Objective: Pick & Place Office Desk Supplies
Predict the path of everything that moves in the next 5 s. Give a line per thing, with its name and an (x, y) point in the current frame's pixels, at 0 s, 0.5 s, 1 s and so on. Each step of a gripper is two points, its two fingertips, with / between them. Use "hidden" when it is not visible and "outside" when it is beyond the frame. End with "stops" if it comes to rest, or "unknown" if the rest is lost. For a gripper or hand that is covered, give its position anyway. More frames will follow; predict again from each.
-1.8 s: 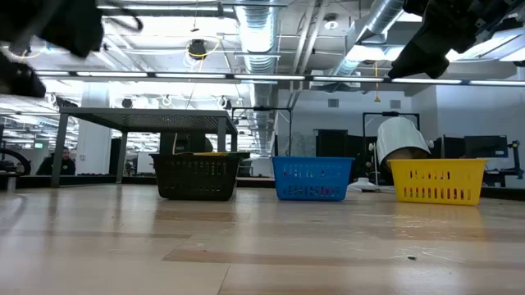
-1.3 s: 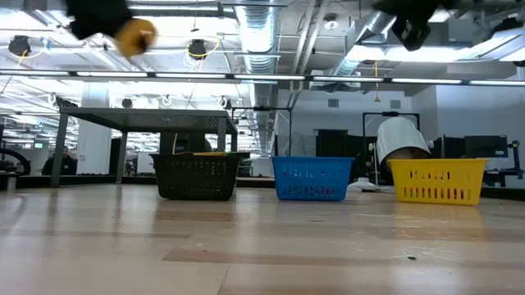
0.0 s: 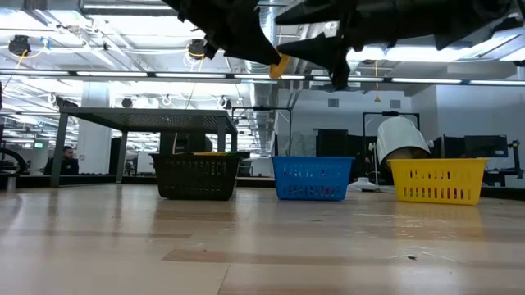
orange ring-shaped plastic item: (279, 65) (278, 64) (279, 63) (282, 64) (285, 65) (287, 61) (291, 55) (357, 83) (420, 129) (439, 152) (442, 156)
robot's left gripper: (279, 62)/(279, 62) (277, 64)/(277, 64) (279, 62)/(279, 62) (282, 57)/(282, 57) (283, 56)/(283, 56) (280, 57)/(286, 53) (277, 33)/(285, 24) (264, 40)/(270, 33) (255, 46)/(259, 37) (242, 34)/(241, 16) (217, 31)/(212, 10)
robot's right gripper: (276, 23)/(278, 48) (286, 12)/(287, 36) (285, 46)/(289, 65) (282, 54)/(287, 72) (283, 56)/(284, 58) (285, 59)/(285, 59) (291, 49)/(291, 49) (348, 78)/(348, 78) (427, 123)/(427, 123) (432, 162)/(433, 163) (432, 165)/(435, 167)

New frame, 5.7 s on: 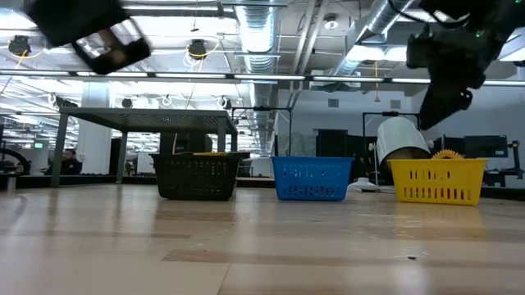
large teal paper clip: hidden hidden hidden hidden (154, 57) (238, 47) (266, 48) (299, 87) (303, 119) (299, 147) (294, 157)
robot's left gripper: (47, 35)/outside outside outside outside (113, 48)/(113, 48) (225, 43)/(225, 43) (266, 50)/(266, 50) (293, 85)/(293, 85) (307, 132)/(307, 132) (298, 141)/(299, 141) (294, 143)/(300, 141)
robot's right gripper: (419, 121)/(421, 129) (418, 89)/(419, 102) (427, 85)/(425, 98) (428, 88)/(427, 99) (431, 91)/(430, 101) (413, 71)/(411, 83) (385, 58)/(382, 70) (368, 59)/(366, 70) (376, 60)/(373, 72) (379, 57)/(375, 69) (387, 49)/(381, 62)

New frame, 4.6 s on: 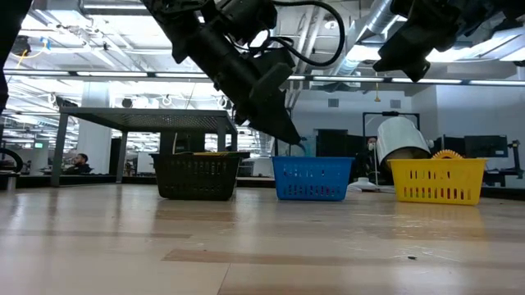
robot's left gripper: (296, 142)/(298, 141) (293, 143)/(301, 141) (287, 66)/(291, 50) outside outside outside outside outside outside outside outside
robot's right gripper: (379, 56)/(375, 68) (389, 48)/(383, 61) (396, 51)/(389, 64) (397, 53)/(390, 67) (393, 53)/(388, 67) (395, 50)/(391, 66) (411, 40)/(404, 58) stops

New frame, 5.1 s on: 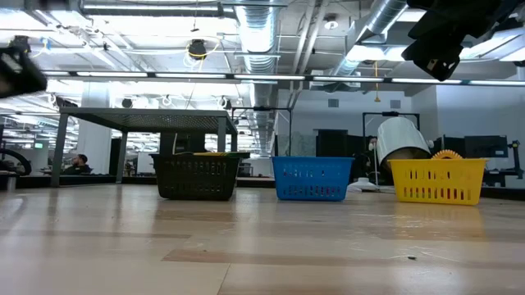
robot's right gripper: (411, 39)/(404, 57) (413, 43)/(406, 61) (415, 42)/(407, 60) (427, 33)/(417, 53) (426, 34)/(417, 53) (426, 33)/(417, 53) (426, 33)/(417, 53) (426, 34)/(417, 54) (436, 27)/(424, 49) stops

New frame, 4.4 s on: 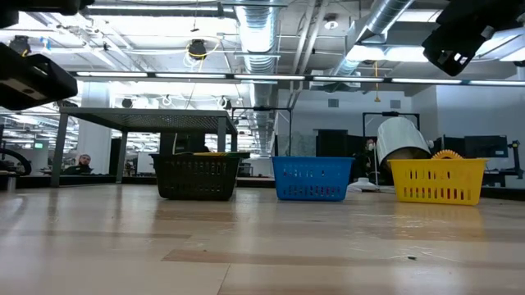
large blue paper clip: hidden hidden (170, 23) (232, 30) (291, 79) (304, 143) hidden hidden hidden hidden hidden
robot's left gripper: outside outside (122, 3)/(122, 3) (251, 18)/(251, 18) (299, 73)/(299, 73) (306, 131)/(306, 131) (300, 135)/(304, 131) (309, 47)/(309, 32) (266, 34)/(264, 22) stops
robot's right gripper: (439, 26)/(427, 47) (439, 26)/(427, 47) (439, 25)/(426, 46) (415, 21)/(407, 42) (383, 47)/(378, 59) (367, 83)/(365, 90) (360, 93)/(360, 99) (386, 88)/(385, 95) (411, 117)/(409, 121) (436, 161)/(432, 160) (427, 140)/(424, 142)

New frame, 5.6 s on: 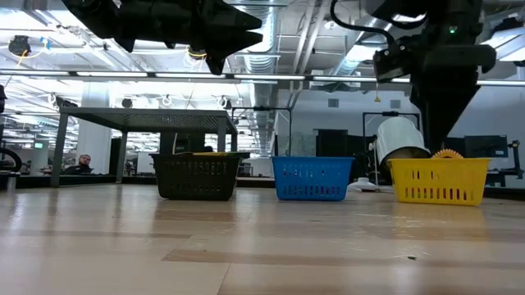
black plastic basket: (197, 176) (197, 176) (197, 176) (197, 176) (198, 176) (209, 176) stops
robot's left gripper: (263, 36)/(262, 24) (263, 37)/(262, 24) (260, 30)/(258, 17) (199, 89)/(192, 82) (165, 156)/(154, 156) (177, 147)/(167, 147) (185, 145)/(177, 148) (186, 157)/(171, 158) (186, 181)/(171, 185) (195, 187)/(189, 190) (179, 185)/(179, 185)
robot's right gripper: (433, 147)/(429, 148) (443, 175)/(437, 171) (422, 141)/(417, 143) (369, 112)/(368, 115) (368, 111)/(367, 114) (373, 110)/(370, 113) (373, 109)/(370, 112) (377, 108)/(373, 111) (383, 116)/(378, 119) stops

